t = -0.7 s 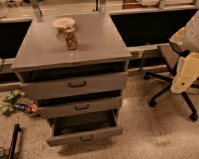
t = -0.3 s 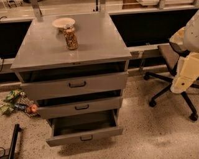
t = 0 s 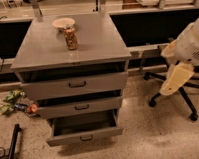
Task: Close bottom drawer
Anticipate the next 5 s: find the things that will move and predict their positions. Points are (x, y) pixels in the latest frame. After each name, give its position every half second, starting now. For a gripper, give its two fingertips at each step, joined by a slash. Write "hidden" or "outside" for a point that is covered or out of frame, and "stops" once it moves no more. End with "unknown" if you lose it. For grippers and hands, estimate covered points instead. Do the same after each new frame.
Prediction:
robot gripper with yellow fingers: (162, 55)/(162, 93) (141, 80)/(141, 93) (131, 93)/(131, 98) (128, 101)/(127, 105) (124, 109)/(123, 112) (117, 115)/(117, 117) (114, 120)/(114, 121) (110, 126)/(110, 128) (106, 133)/(107, 134) (104, 137)/(104, 139) (103, 140)/(103, 141)

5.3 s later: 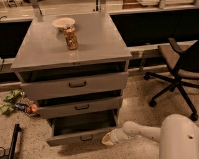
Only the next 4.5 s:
gray drawer with black handle: (85, 129) (85, 128) (85, 126) (84, 123) (84, 122) (84, 120) (84, 119) stops
robot gripper with yellow fingers: (102, 141)/(103, 143) (102, 139)/(102, 140) (102, 135)/(103, 136) (102, 132)/(103, 133) (103, 129)/(104, 130) (104, 126)/(104, 128) (104, 125)/(105, 126) (105, 123)/(105, 124) stops

